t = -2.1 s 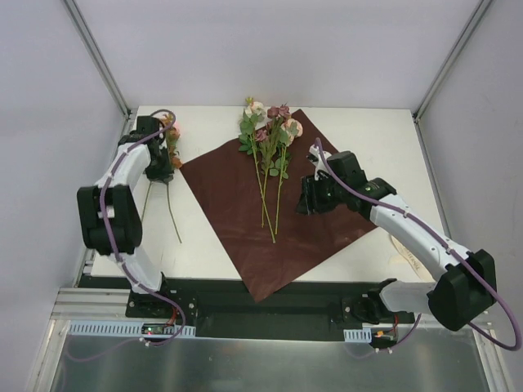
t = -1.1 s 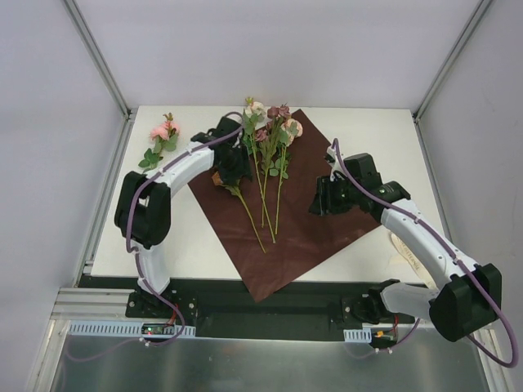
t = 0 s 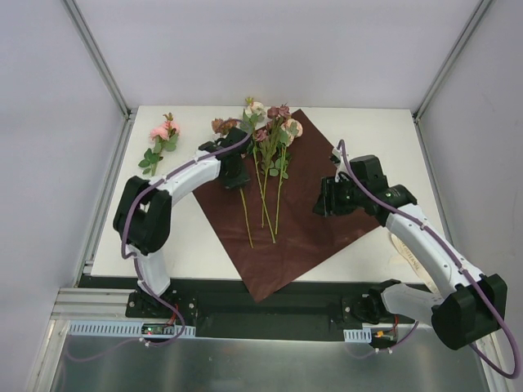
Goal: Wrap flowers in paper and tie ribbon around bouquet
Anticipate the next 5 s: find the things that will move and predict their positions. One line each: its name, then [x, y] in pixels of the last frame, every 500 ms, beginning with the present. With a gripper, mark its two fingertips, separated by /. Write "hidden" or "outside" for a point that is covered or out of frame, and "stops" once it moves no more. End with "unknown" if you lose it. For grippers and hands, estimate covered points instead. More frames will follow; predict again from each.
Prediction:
orange flower stem: [235, 169] [268, 148] [273, 149] stops
pink flower stem: [159, 154] [159, 154] [159, 154] [159, 154] [159, 154] [159, 157] [201, 152] [265, 142] [263, 149] [252, 155] [240, 163]
robot's left gripper: [242, 186]/[242, 186] [269, 161]/[269, 161] [272, 169]/[275, 168] [198, 156]/[224, 155] [134, 195]/[158, 190] [151, 189]/[151, 189] [227, 156]/[227, 156] [264, 178]/[264, 178] [266, 184]/[266, 184] [261, 186]/[269, 185] [253, 188]/[264, 188]
robot's right gripper: [314, 210]/[325, 208] [315, 210]/[326, 208] [316, 210]/[326, 208] [311, 212]/[321, 210] [304, 214]/[313, 212] [306, 217]/[316, 214] [315, 215]/[326, 213] [323, 213]/[335, 212] [320, 217]/[332, 216] [312, 229]/[324, 226] [298, 240]/[310, 233]

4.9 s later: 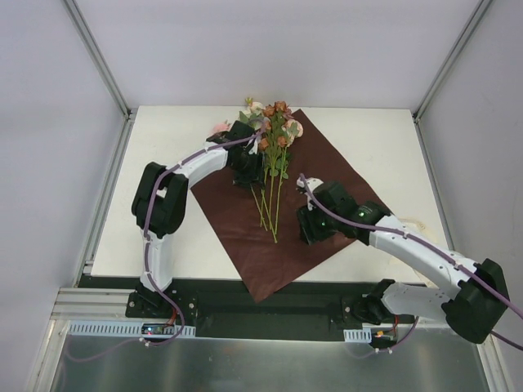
pink flower stem: [241, 163] [233, 166] [234, 166] [249, 149] [263, 133] [295, 155] [296, 159] stops
robot's left gripper: [254, 188]/[264, 188] [240, 192]/[250, 191] [239, 185]/[249, 182] [246, 183]/[246, 183] [262, 165]/[262, 165] [292, 177]/[292, 177] [288, 179]/[289, 179] [288, 178]/[294, 179] [229, 164]/[240, 163] [219, 257]/[228, 253] [228, 258]/[237, 255]
robot's right gripper: [302, 238]/[313, 231] [286, 251]/[298, 241] [288, 238]/[301, 230] [295, 237]/[309, 229] [320, 223]/[336, 219] [338, 223]/[356, 221] [336, 227]/[354, 224] [333, 230]/[350, 226] [285, 276]/[295, 256] [277, 287]/[282, 267] [279, 289]/[281, 271]

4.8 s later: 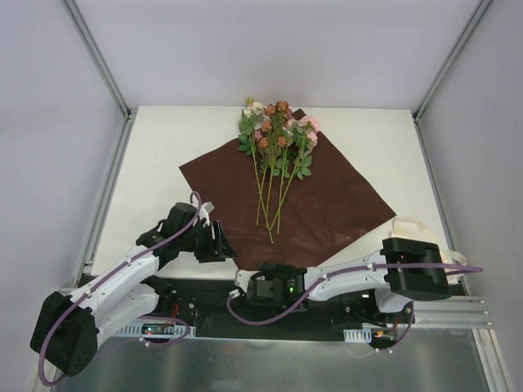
brown and red wrapping paper: [283, 203] [283, 203] [283, 201] [283, 200] [283, 197] [284, 195] [284, 193] [284, 189] [285, 186] [285, 184] [285, 181]
robot's left gripper: [227, 257]/[236, 254] [235, 272]/[246, 268] [248, 267]/[252, 265] [252, 260]/[252, 260] [256, 254]/[256, 254] [254, 251]/[254, 251] [245, 248]/[254, 245] [237, 254]/[244, 252] stops
robot's right gripper: [280, 289]/[282, 270] [276, 288]/[279, 269] [274, 285]/[280, 266] [275, 289]/[285, 264] [277, 274]/[289, 253] [280, 259]/[287, 250] [281, 247]/[282, 245] [274, 229]/[274, 229] [289, 208]/[289, 208] [290, 201]/[290, 201] [281, 196]/[281, 196]

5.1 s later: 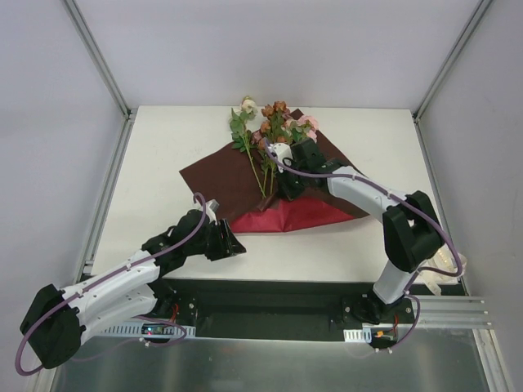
robot's left gripper: [237, 252]/[244, 250] [244, 248]/[248, 246] [259, 226]/[259, 226] [255, 229]/[255, 229] [255, 228]/[255, 228] [256, 229]/[256, 229] [255, 229]/[255, 229] [256, 229]/[256, 229] [257, 229]/[257, 229] [248, 235]/[248, 235] [229, 235]/[229, 235]
robot's right gripper: [279, 196]/[279, 196] [278, 198]/[278, 198] [280, 196]/[280, 196] [278, 194]/[285, 189] [297, 214]/[310, 210] [306, 232]/[306, 232] [335, 234]/[335, 234] [341, 218]/[348, 220] [264, 210]/[264, 210] [260, 217]/[260, 217] [260, 217]/[260, 217]

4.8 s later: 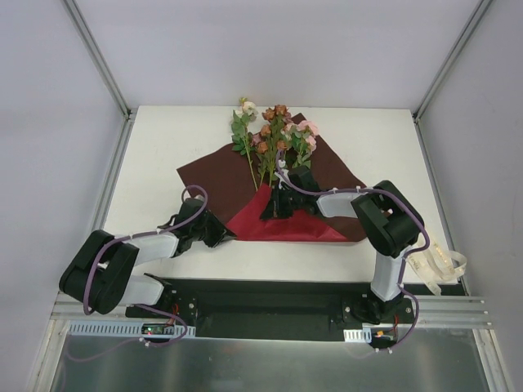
robot's left gripper: [232, 236]/[232, 236] [215, 233]/[215, 233] [241, 217]/[241, 217] [239, 230]/[239, 230] [240, 229]/[240, 229] [241, 229]/[241, 229] [241, 229]/[241, 229] [240, 229]/[240, 229] [223, 230]/[232, 221] [218, 241]/[223, 232] [220, 236]/[221, 233]
robot's right gripper: [261, 217]/[261, 217] [260, 218]/[260, 218] [258, 213]/[258, 213] [264, 235]/[265, 235] [293, 243]/[293, 243] [317, 239]/[318, 239] [272, 211]/[277, 210] [256, 227]/[256, 227] stops

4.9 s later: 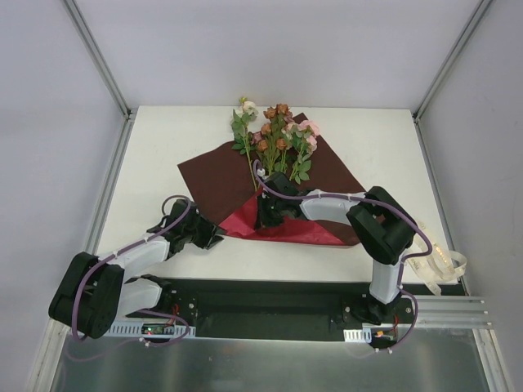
white flower stem: [248, 149] [247, 149] [247, 149] [247, 149] [247, 149] [247, 149] [247, 149] [248, 149] [250, 151] [252, 152] [257, 153]
brown and red wrapping paper: [281, 187] [278, 188] [277, 187] [277, 187] [278, 188] [284, 188] [295, 189] [300, 190] [302, 190] stops
robot's left gripper: [220, 237]/[222, 232] [218, 231]/[218, 231] [225, 222]/[225, 222] [212, 233]/[217, 228] [210, 232]/[215, 226] [215, 225]/[215, 225] [244, 209]/[244, 209] [263, 213]/[263, 213] [275, 219]/[275, 219] [278, 222]/[278, 222] [284, 229]/[284, 229]
robot's right gripper: [255, 228]/[255, 228] [254, 229]/[254, 229] [254, 229]/[254, 229] [254, 229]/[254, 229] [254, 230]/[254, 230] [254, 230]/[254, 230] [255, 230]/[255, 230] [262, 228]/[262, 228] [279, 226]/[279, 226] [286, 238]/[286, 238] [288, 229]/[288, 229]

